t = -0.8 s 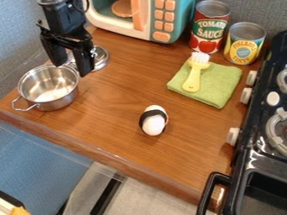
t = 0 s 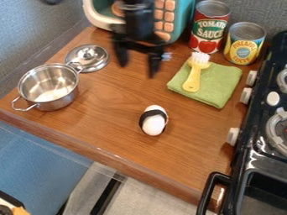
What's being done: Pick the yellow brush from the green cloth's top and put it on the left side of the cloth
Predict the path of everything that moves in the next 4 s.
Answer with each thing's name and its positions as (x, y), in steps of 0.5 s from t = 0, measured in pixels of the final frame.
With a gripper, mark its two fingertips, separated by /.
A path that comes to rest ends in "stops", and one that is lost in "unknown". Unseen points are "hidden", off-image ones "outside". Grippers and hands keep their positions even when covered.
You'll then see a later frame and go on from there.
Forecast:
yellow brush: (196, 72) (196, 72) (195, 69) (194, 61) (194, 53) (187, 48) (159, 55) (132, 61) (130, 68)
black robot gripper: (123, 67)/(152, 78) (160, 65)/(190, 73) (183, 62)/(212, 69) (183, 60)/(208, 65) (183, 57)/(203, 62) (178, 56)/(194, 60) (150, 61)/(165, 65) (123, 65)/(137, 71) (118, 70)/(139, 78)

